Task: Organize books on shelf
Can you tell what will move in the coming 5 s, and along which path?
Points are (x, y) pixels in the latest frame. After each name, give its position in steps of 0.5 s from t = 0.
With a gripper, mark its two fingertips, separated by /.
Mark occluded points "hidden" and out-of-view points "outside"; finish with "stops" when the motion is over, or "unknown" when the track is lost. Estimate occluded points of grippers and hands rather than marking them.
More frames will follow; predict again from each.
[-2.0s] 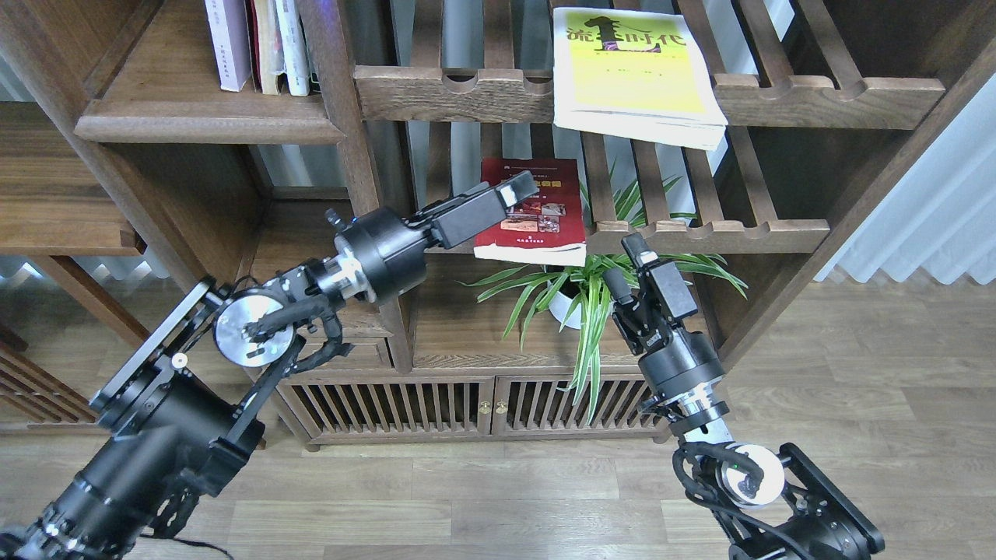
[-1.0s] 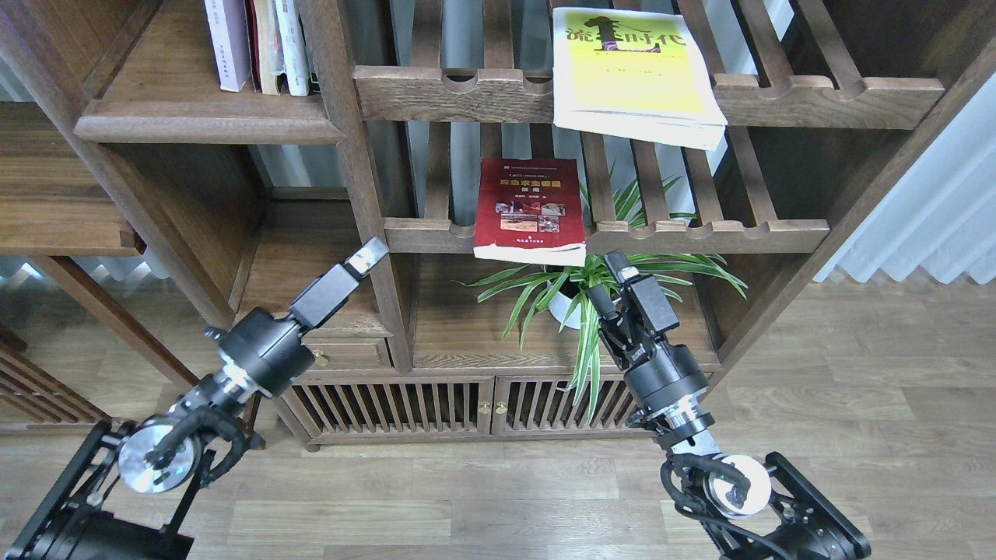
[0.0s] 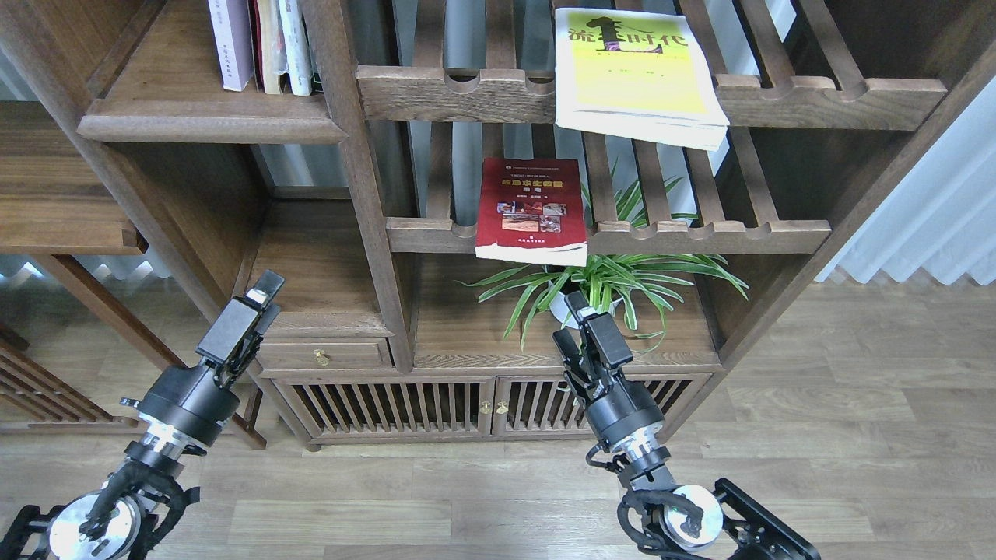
yellow-green book: (635, 75) (635, 75) (635, 75) (635, 75) (635, 75) (635, 75) (632, 73) (653, 115) (676, 158) (716, 305) (740, 399)
robot's left gripper: (249, 265)/(318, 307) (248, 270)/(317, 312) (248, 272)/(317, 314) (248, 275)/(316, 316) (247, 285)/(315, 326) (243, 286)/(312, 327) (243, 285)/(312, 326) (242, 284)/(311, 325) (243, 286)/(312, 326) (247, 293)/(315, 333) (258, 303)/(325, 344)
robot's right gripper: (596, 300)/(537, 321) (646, 213)/(578, 227) (650, 204)/(581, 220) (669, 156)/(596, 172) (677, 110)/(601, 127) (663, 93)/(596, 109) (629, 92)/(626, 92) (663, 105)/(661, 106) (677, 197)/(675, 198) (715, 342)/(713, 343) (747, 416)/(745, 417)

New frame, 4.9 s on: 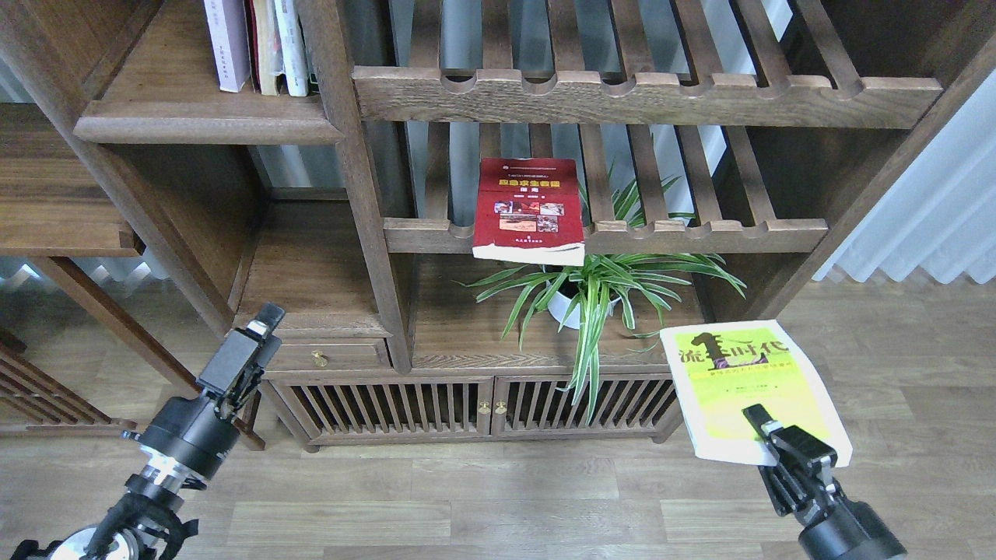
yellow-green book: (753, 392) (658, 446) (617, 429) (576, 412) (546, 404) (501, 414) (461, 422) (434, 440) (430, 443) (430, 442) (420, 434)
robot's left gripper: (250, 296)/(318, 336) (317, 371)/(378, 408) (279, 394)/(338, 410) (302, 368)/(358, 392) (258, 389)/(311, 426) (312, 394)/(361, 433) (320, 424)/(368, 464) (333, 399)/(381, 434) (353, 381)/(394, 408) (373, 383)/(396, 400) (395, 396)/(396, 398)
robot's right gripper: (752, 404)/(750, 405) (663, 463)/(660, 465) (617, 448)/(615, 450) (572, 436)/(570, 439) (556, 417)/(554, 419) (508, 442)/(506, 445) (476, 434)/(474, 437) (449, 449)/(448, 452) (442, 454)/(441, 457) stops

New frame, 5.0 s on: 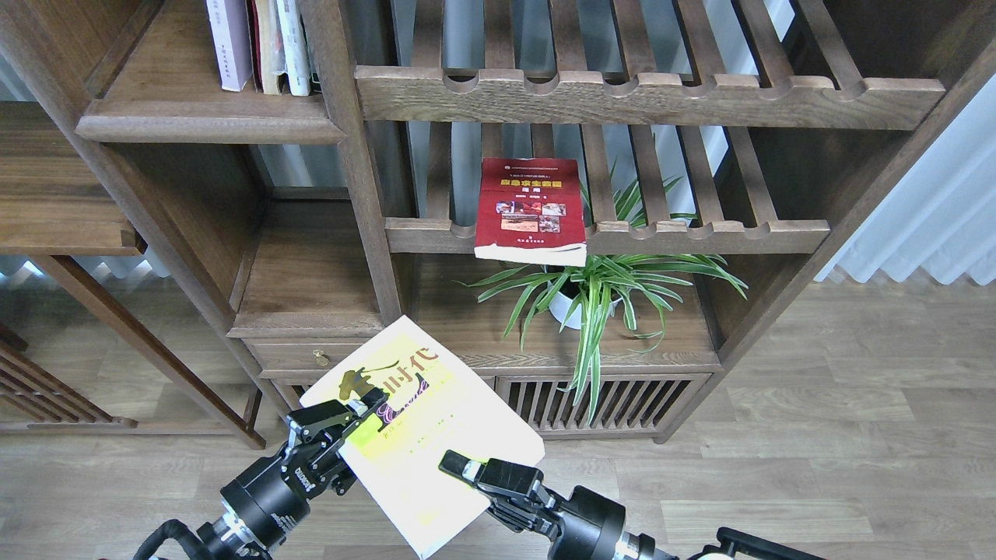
yellow-green book: (420, 434) (397, 428) (371, 431) (295, 464) (282, 441) (240, 513) (177, 478) (116, 440) (74, 346) (44, 212) (23, 158)
robot's left gripper: (395, 396)/(397, 398) (372, 395)/(372, 395) (351, 400)/(351, 400) (291, 438)/(291, 438) (279, 411)/(279, 411) (195, 511)/(195, 511) (113, 478)/(114, 478) (80, 422)/(81, 422) (9, 306)/(9, 306) outside outside
robot's right gripper: (441, 457)/(439, 460) (494, 399)/(456, 466) (581, 344)/(537, 391) (588, 344)/(544, 388) (610, 329)/(563, 368) (632, 318)/(584, 354) (623, 321)/(574, 357) stops

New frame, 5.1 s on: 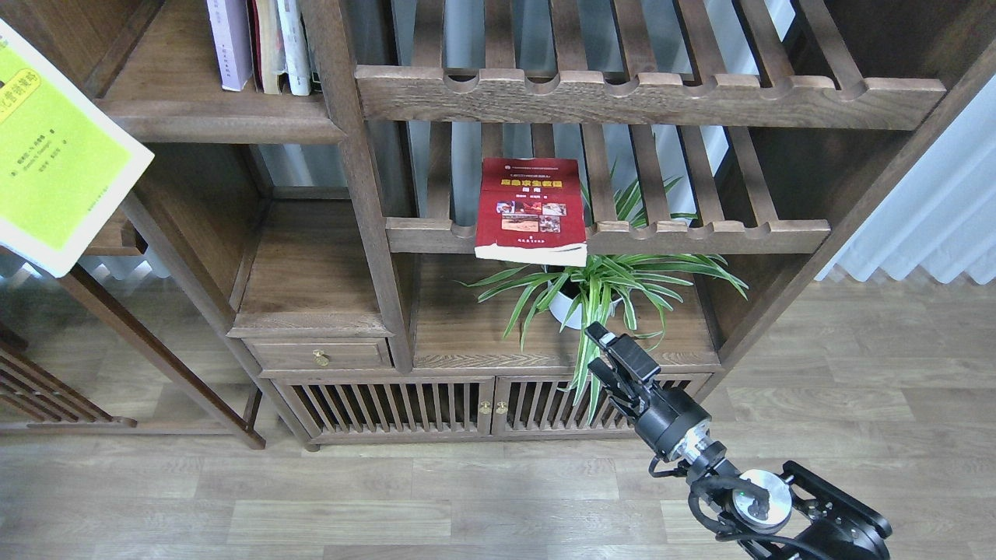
yellow-green book: (19, 146) (54, 58) (50, 19) (54, 4) (53, 3) (105, 3) (151, 3) (166, 3) (175, 6) (184, 10) (191, 14)
robot's right gripper: (617, 326)/(568, 361) (618, 325)/(569, 360) (618, 316)/(569, 352) (616, 310)/(567, 345) (608, 280)/(556, 314) (598, 269)/(545, 304) (606, 260)/(553, 293) (605, 254)/(551, 287) (610, 245)/(555, 276) stops

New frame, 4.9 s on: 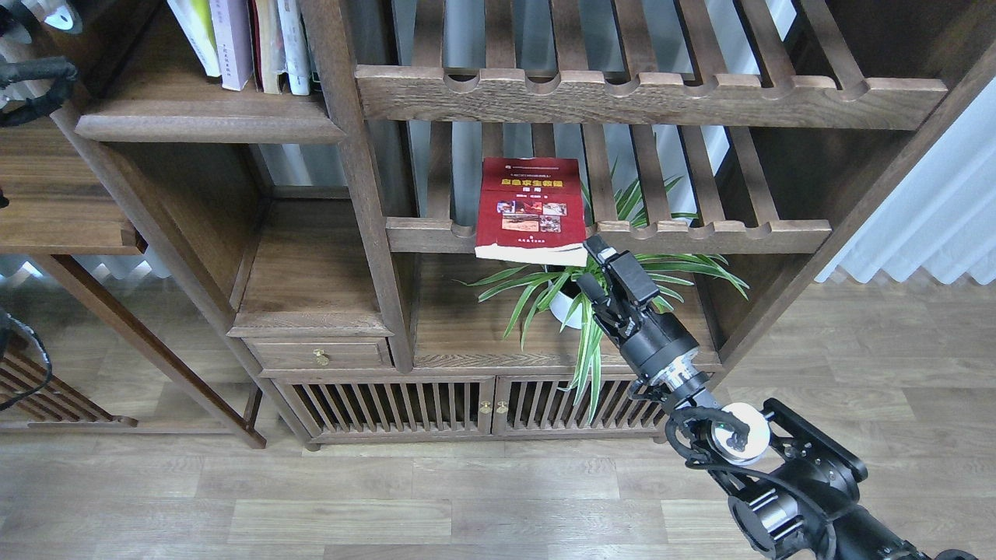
robot's left gripper: outside outside outside outside outside outside outside outside/(226, 13) (333, 11)/(386, 81) (445, 181)/(478, 234) (432, 257)/(475, 313)
robot's right gripper: (614, 242)/(559, 273) (614, 243)/(559, 274) (614, 243)/(559, 274) (619, 241)/(563, 272) (615, 237)/(559, 267) (618, 240)/(562, 270) (611, 243)/(555, 273) (603, 278)/(548, 306) (600, 291)/(546, 318) stops

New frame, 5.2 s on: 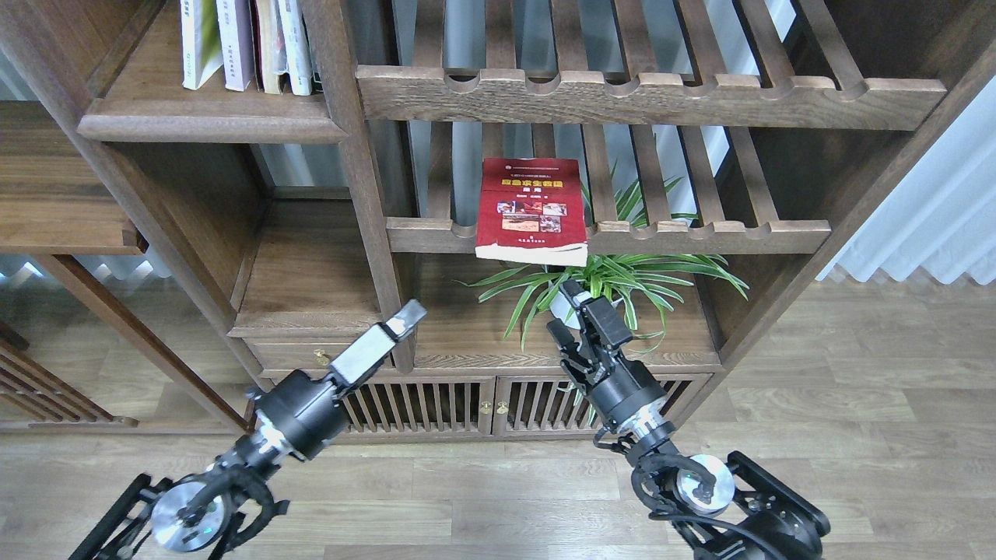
red book: (531, 208) (531, 208) (531, 208) (531, 208) (531, 208) (531, 208) (531, 208) (531, 208) (507, 213) (505, 237) (534, 269)
robot's left gripper: (389, 290)/(438, 343) (272, 282)/(336, 324) (269, 280)/(333, 323) (266, 276)/(331, 319) (266, 275)/(331, 318) (262, 274)/(328, 316) (256, 272)/(323, 314) (243, 269)/(312, 310) (235, 270)/(304, 310) (243, 292)/(312, 328) (272, 264)/(340, 291)
robot's right gripper: (584, 290)/(529, 315) (578, 285)/(521, 307) (580, 246)/(520, 266) (563, 269)/(508, 292) (575, 247)/(521, 269) (573, 243)/(522, 263) (574, 238)/(534, 254) (558, 236)/(547, 240) (496, 237)/(492, 238) (539, 263)/(535, 265) (562, 326)/(559, 327)

